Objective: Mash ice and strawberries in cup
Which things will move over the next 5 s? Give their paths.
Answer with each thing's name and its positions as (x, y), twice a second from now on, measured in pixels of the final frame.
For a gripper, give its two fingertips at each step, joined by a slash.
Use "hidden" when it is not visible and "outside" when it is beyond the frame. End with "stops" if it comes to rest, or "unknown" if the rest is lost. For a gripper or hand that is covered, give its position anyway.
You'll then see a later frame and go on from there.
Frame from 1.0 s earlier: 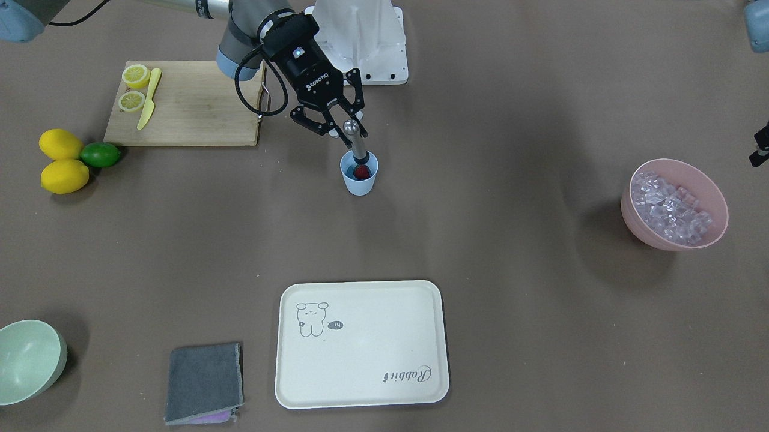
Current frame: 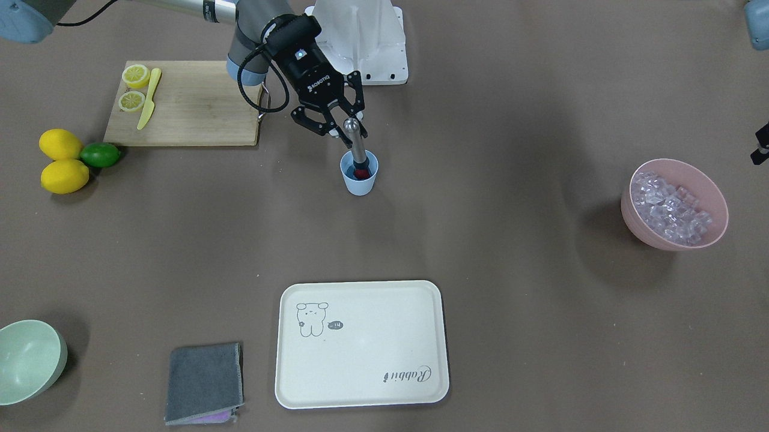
steel muddler with black tip: (357, 148) (356, 152) (355, 157) (357, 150) (334, 155) (273, 188) (212, 221) (153, 239) (97, 255) (96, 251) (94, 246)
robot's left gripper: outside/(757, 160) outside/(757, 161) outside/(757, 161) outside/(757, 161) outside/(757, 160) outside/(758, 161) outside/(763, 157) outside/(763, 154) outside/(762, 149) stops
robot's right gripper: (366, 143)/(353, 152) (368, 139)/(355, 147) (366, 153)/(353, 160) (368, 154)/(355, 161) (373, 121)/(359, 131) (320, 174)/(304, 183) (185, 260)/(166, 265) (129, 277)/(113, 279) (107, 284)/(92, 285) (96, 275)/(82, 277) (95, 268)/(80, 270)

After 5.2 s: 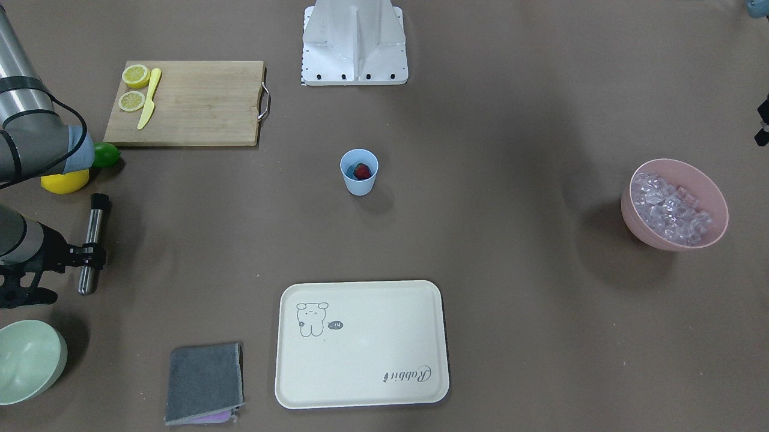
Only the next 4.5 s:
robot's left gripper: outside/(761, 143) outside/(760, 140) outside outside outside outside outside outside stops
robot's right gripper: (99, 266)/(73, 269) (97, 257)/(48, 262) outside outside outside outside outside outside stops

